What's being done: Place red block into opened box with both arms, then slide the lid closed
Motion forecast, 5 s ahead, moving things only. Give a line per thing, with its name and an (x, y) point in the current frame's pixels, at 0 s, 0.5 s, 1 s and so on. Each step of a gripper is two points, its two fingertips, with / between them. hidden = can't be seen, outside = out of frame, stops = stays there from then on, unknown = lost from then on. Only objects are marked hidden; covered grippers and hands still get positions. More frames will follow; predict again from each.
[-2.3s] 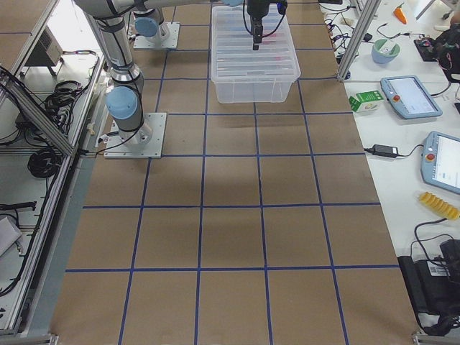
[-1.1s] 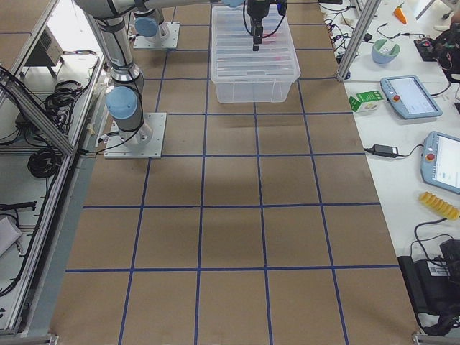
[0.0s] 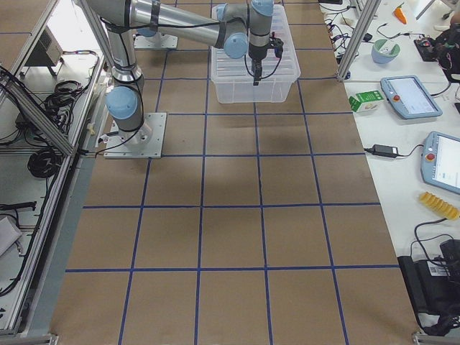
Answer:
clear plastic box lid: (254, 42) (254, 45) (255, 48) (255, 53) (255, 58) (254, 63) (254, 66) stops
black gripper: (256, 86)/(256, 80) (258, 92)/(258, 87) (260, 98)/(260, 93) (260, 104)/(260, 99) (259, 110)/(259, 105) (259, 116)/(259, 111) (259, 117)/(259, 112) (259, 117)/(259, 112) (258, 97)/(258, 92) (256, 66)/(256, 61) (259, 56)/(259, 52)

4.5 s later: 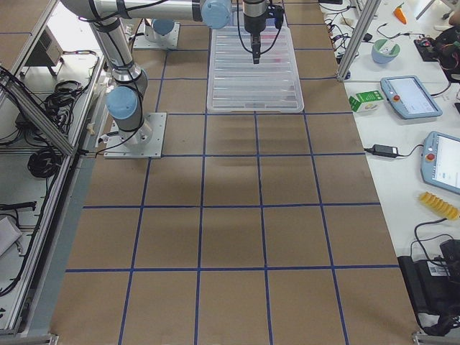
black gripper: (256, 64)/(256, 59) (259, 56)/(259, 51) (260, 53)/(260, 49) (261, 54)/(261, 49) (261, 56)/(261, 52) (261, 58)/(261, 53) (260, 58)/(260, 54) (260, 59)/(260, 55) (258, 79)/(258, 74) (255, 102)/(256, 96) (253, 120)/(254, 114)

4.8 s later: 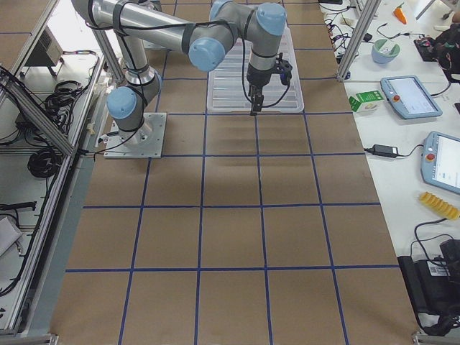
clear plastic box lid: (254, 68) (254, 68) (254, 68) (254, 61) (254, 53) (254, 45) stops
black gripper: (254, 116)/(254, 110) (252, 127)/(253, 122) (249, 139)/(251, 133) (251, 127)/(252, 121) (253, 115)/(254, 110) (254, 103)/(255, 98) (256, 84)/(257, 79) (259, 64)/(259, 60) (259, 51)/(259, 47) (257, 49)/(257, 45) (255, 47)/(255, 43)

